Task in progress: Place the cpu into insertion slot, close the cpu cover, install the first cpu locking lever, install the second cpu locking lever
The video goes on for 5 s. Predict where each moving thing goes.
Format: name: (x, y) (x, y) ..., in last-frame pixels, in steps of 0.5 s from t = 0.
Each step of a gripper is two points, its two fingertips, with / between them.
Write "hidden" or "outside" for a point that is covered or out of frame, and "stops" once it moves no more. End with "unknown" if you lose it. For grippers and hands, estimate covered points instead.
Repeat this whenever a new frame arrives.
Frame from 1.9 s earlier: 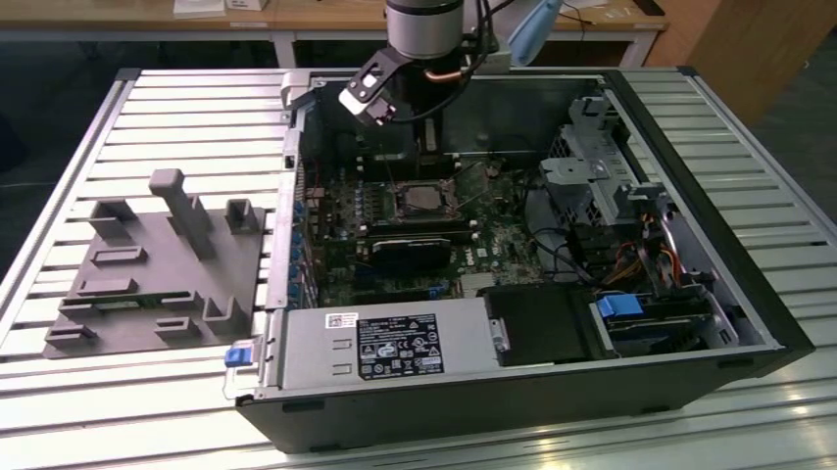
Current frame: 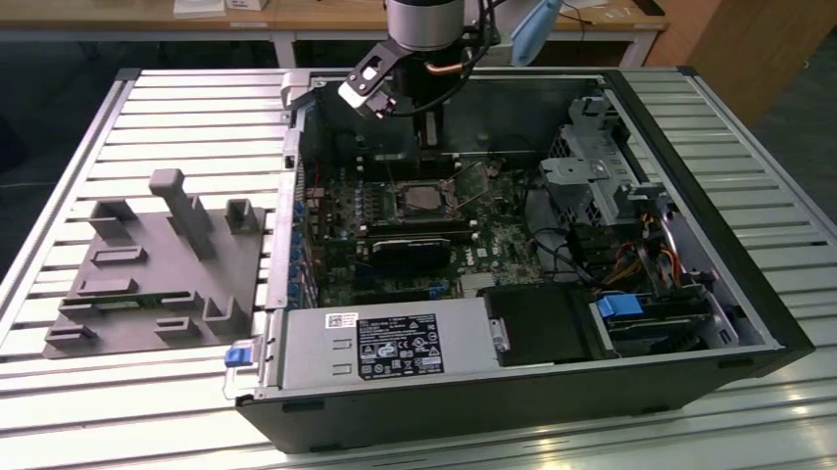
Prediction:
gripper: (428, 176)/(428, 176) (429, 173)/(429, 173) (429, 173)/(429, 173) (433, 173)/(433, 173) (443, 172)/(443, 172) (458, 172)/(458, 171) (472, 171)/(472, 171) (483, 170)/(483, 170) (492, 170)/(492, 170) (497, 171)/(497, 170) (499, 173)/(499, 173)

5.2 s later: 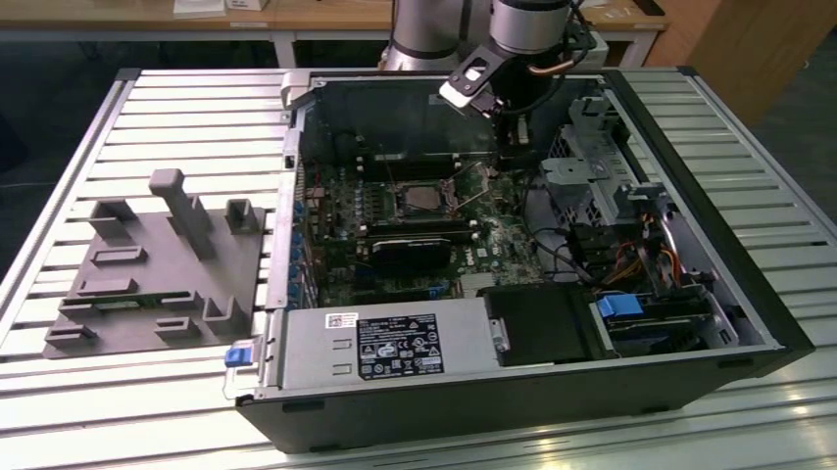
metal cpu locking lever: (471, 197) (471, 197) (471, 197) (470, 197) (469, 197) (467, 196) (466, 196) (465, 195) (461, 193) (456, 192) (453, 191)
gripper: (500, 175)/(500, 175) (498, 179)/(498, 179) (497, 183)/(497, 183) (497, 183)/(497, 183) (493, 184)/(493, 183) (483, 184)/(483, 184) (481, 184)/(481, 184) (479, 184)/(479, 184) (473, 185)/(473, 185) (465, 185)/(465, 185) (458, 186)/(458, 186)

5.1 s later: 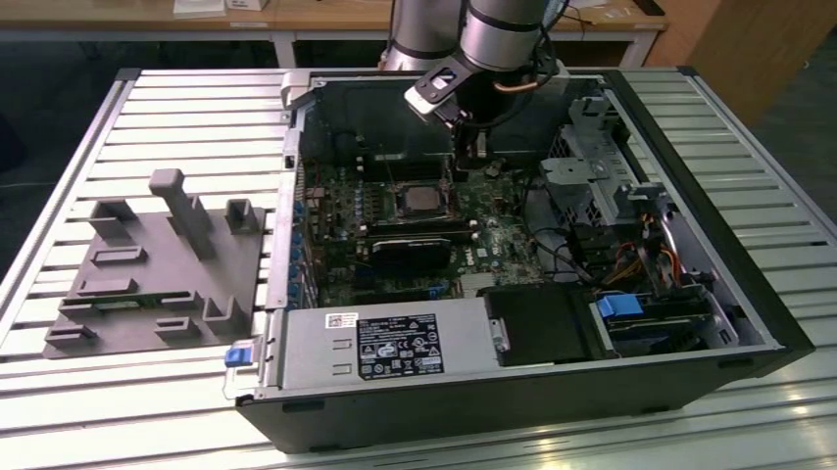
metal cpu locking lever: (452, 191) (450, 191) (447, 191) (444, 191) (441, 192) (438, 194) (435, 196) stops
gripper: (457, 186)/(457, 186) (451, 186)/(451, 186) (450, 186)/(450, 186) (451, 187)/(451, 187) (449, 190)/(449, 189) (443, 191)/(443, 191) (433, 192)/(433, 192) stops

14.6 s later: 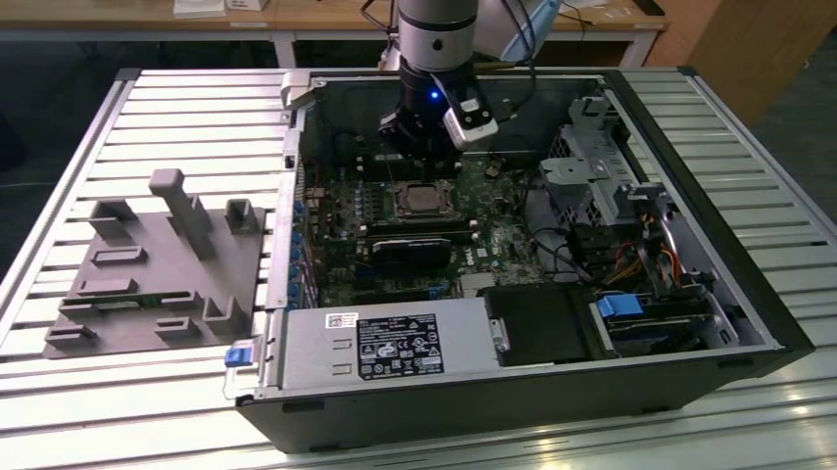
gripper: (429, 184)/(429, 184) (429, 184)/(429, 184) (429, 184)/(429, 184) (429, 184)/(429, 184) (424, 184)/(424, 184) (414, 185)/(414, 185) (403, 186)/(403, 186) (391, 186)/(391, 186) (385, 185)/(384, 185) (381, 179)/(381, 179) (377, 172)/(377, 172)

